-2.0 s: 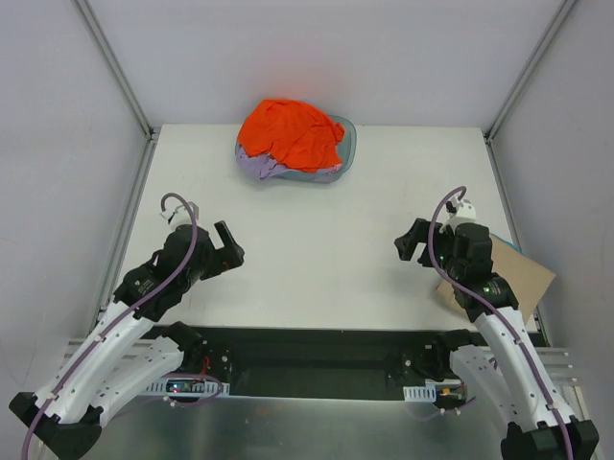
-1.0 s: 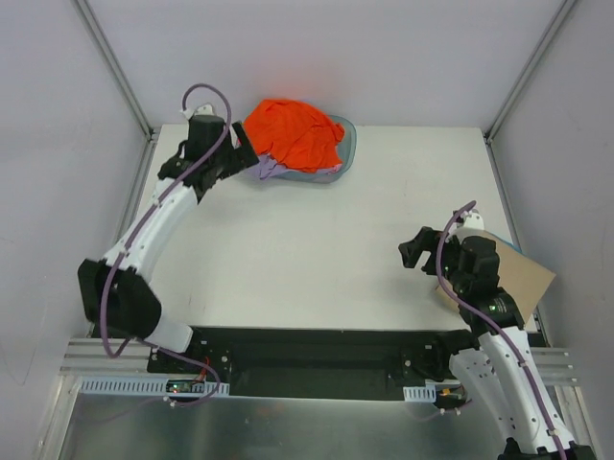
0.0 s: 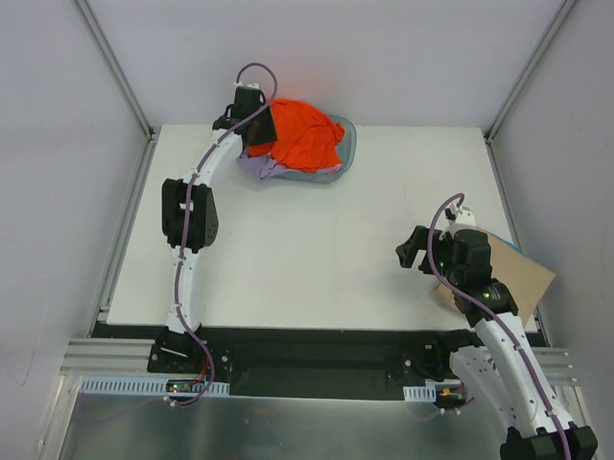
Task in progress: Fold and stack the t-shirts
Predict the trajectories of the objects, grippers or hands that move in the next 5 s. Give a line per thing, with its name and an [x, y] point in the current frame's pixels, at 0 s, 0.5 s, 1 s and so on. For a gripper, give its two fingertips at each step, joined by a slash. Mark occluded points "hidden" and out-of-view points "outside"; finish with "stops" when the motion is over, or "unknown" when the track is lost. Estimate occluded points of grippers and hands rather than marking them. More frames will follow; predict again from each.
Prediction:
orange t-shirt: [292, 133] [297, 132] [305, 131] [307, 174] [310, 204] [312, 233] [309, 265] [314, 258] stops
robot's left gripper: [264, 140]/[276, 137] [277, 132]/[278, 132] [295, 91]/[296, 91] [296, 100]/[297, 100] [318, 151]/[319, 152] [314, 207]/[315, 207] [322, 205]/[339, 209] [274, 230]/[308, 232] [225, 251]/[255, 238] [254, 239]/[275, 228] [273, 224]/[282, 218]
robot's right gripper: [398, 248]/[428, 252] [397, 249]/[427, 252] [398, 248]/[428, 252] [411, 224]/[439, 234] [394, 234]/[420, 244] [394, 235]/[419, 245] [393, 236]/[418, 246] [392, 239]/[418, 247] [385, 259]/[412, 270] [374, 264]/[400, 276] [367, 256]/[391, 267]

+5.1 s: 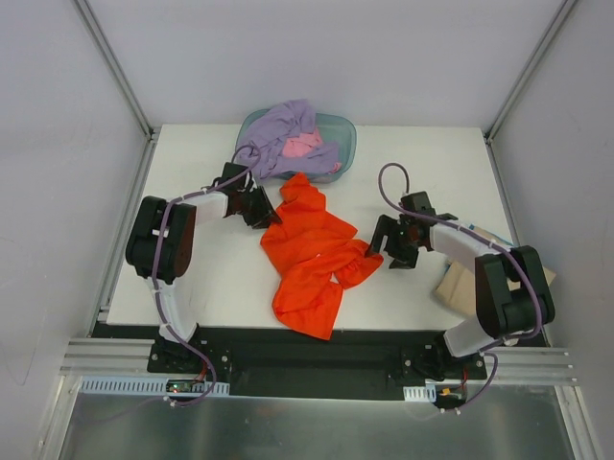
orange t-shirt: [314, 257] [313, 258] [310, 256] [305, 229] [303, 250] [303, 255] [302, 268] [302, 268] [306, 267] [310, 265] [311, 266]
robot's left gripper: [276, 224]/[282, 221] [282, 227]/[283, 226] [271, 211]/[272, 211] [227, 181]/[227, 181] [187, 188]/[188, 188] [237, 198]/[267, 187] [216, 230]/[247, 216] [211, 257]/[241, 241] [220, 265]/[236, 255] [228, 267]/[240, 260] [237, 265]/[245, 260]
robot's right gripper: [366, 255]/[389, 265] [361, 254]/[362, 255] [372, 234]/[372, 234] [404, 211]/[404, 211] [446, 230]/[446, 230] [409, 228]/[440, 232] [383, 236]/[415, 239] [326, 271]/[353, 270] [332, 259]/[358, 265] [341, 252]/[367, 259] [341, 252]/[367, 259]

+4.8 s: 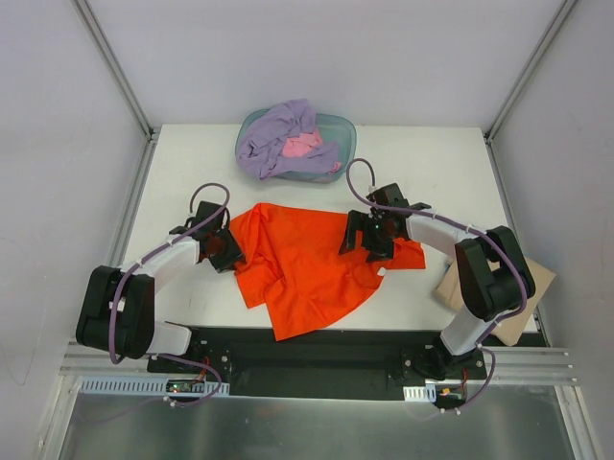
orange t-shirt: [311, 265] [312, 266] [314, 266] [319, 265] [327, 268] [331, 266] [332, 265] [333, 265] [332, 253] [324, 241] [352, 209]
robot's left gripper: [236, 266]/[245, 261] [232, 265]/[242, 259] [234, 261]/[242, 257] [242, 255]/[242, 254] [235, 237]/[236, 236] [235, 239]/[236, 238] [234, 242]/[235, 242] [233, 245]/[233, 244] [233, 241]/[234, 241] [234, 198]/[235, 197] [198, 167]/[199, 167]
robot's right gripper: [341, 252]/[367, 259] [342, 253]/[369, 259] [344, 253]/[371, 259] [346, 253]/[373, 259] [357, 256]/[387, 259] [314, 304]/[340, 285] [288, 336]/[307, 317] [305, 326]/[313, 319] [346, 273]/[346, 273] [411, 197]/[411, 197] [506, 176]/[506, 176]

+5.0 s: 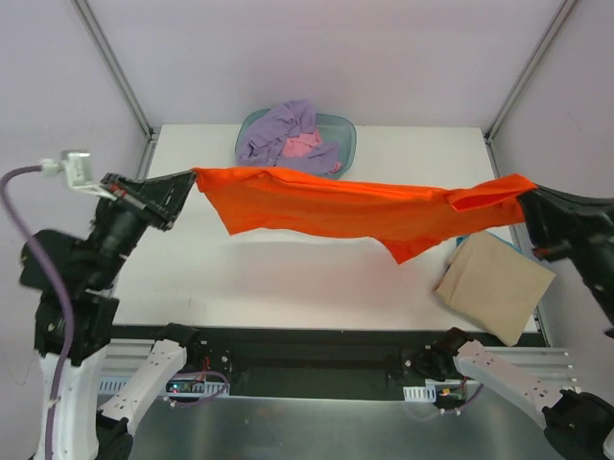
orange t-shirt: [355, 206] [345, 277] [310, 281] [312, 286] [312, 285] [314, 278] [317, 263] [318, 258] stops
robot's left gripper: [194, 168]/[194, 168] [162, 169]/[163, 170] [216, 191]/[239, 178] [214, 212]/[243, 196] [224, 246]/[252, 230] [232, 242]/[259, 226] [236, 232]/[262, 216] [236, 231]/[262, 215] [202, 257]/[229, 234] [194, 319]/[207, 303] [197, 321]/[205, 312]
robot's right gripper: [516, 179]/[516, 179] [513, 173]/[513, 173] [376, 162]/[389, 156] [372, 207]/[404, 200] [369, 246]/[400, 246] [372, 228]/[401, 233] [373, 213]/[400, 219] [372, 207]/[399, 211] [388, 202]/[419, 206] [387, 218]/[418, 222] [388, 217]/[419, 222]

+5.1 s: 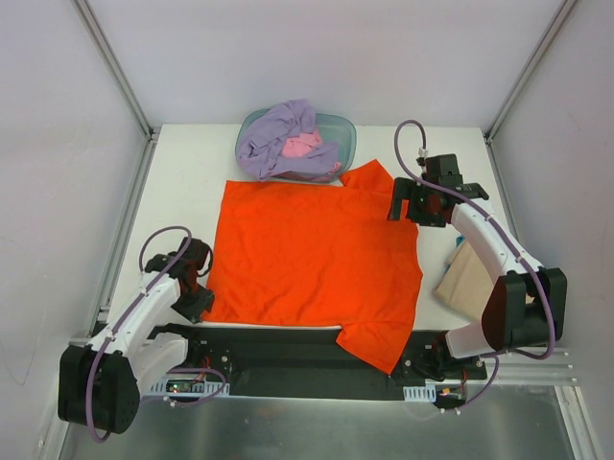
orange t-shirt: [318, 258] [318, 258] [318, 258] [318, 258] [318, 258] [318, 258] [318, 250] [317, 238] [317, 233] stops
robot's left gripper: [198, 320]/[205, 312] [201, 317]/[201, 316] [202, 304]/[203, 303] [206, 301]/[206, 300] [208, 302]/[208, 301] [208, 301]/[209, 301] [212, 292]/[213, 291] [214, 273]/[215, 272] [214, 259]/[215, 258] [217, 249]/[217, 248] [218, 245]/[221, 242]
robot's right gripper: [389, 218]/[420, 222] [390, 221]/[421, 226] [366, 267]/[396, 265] [375, 359]/[395, 346] [375, 374]/[389, 363] [388, 366]/[388, 366] [386, 316]/[386, 316] [387, 259]/[387, 259] [388, 240]/[388, 240] [390, 230]/[390, 230] [388, 223]/[390, 222]

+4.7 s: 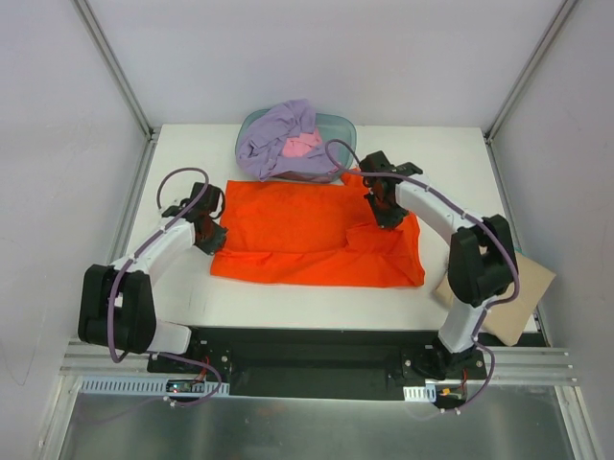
orange t-shirt: [318, 230] [318, 229] [318, 229] [318, 228] [319, 239] [318, 254] [316, 267] [316, 272] stops
robot's left gripper: [219, 247]/[219, 246] [208, 254]/[230, 228] [228, 260]/[252, 237] [231, 266]/[256, 245] [229, 270]/[254, 249] [224, 299]/[247, 275] [219, 315]/[243, 289] [206, 260]/[234, 238] [201, 218]/[217, 207] [213, 225]/[219, 221] [220, 224]/[221, 224]
robot's right gripper: [391, 227]/[391, 227] [378, 225]/[407, 215] [366, 262]/[396, 262] [380, 271]/[410, 275] [381, 280]/[411, 285] [382, 309]/[412, 318] [382, 314]/[414, 320] [387, 240]/[420, 242] [394, 190]/[422, 201] [383, 168]/[408, 178] [361, 176]/[381, 184]

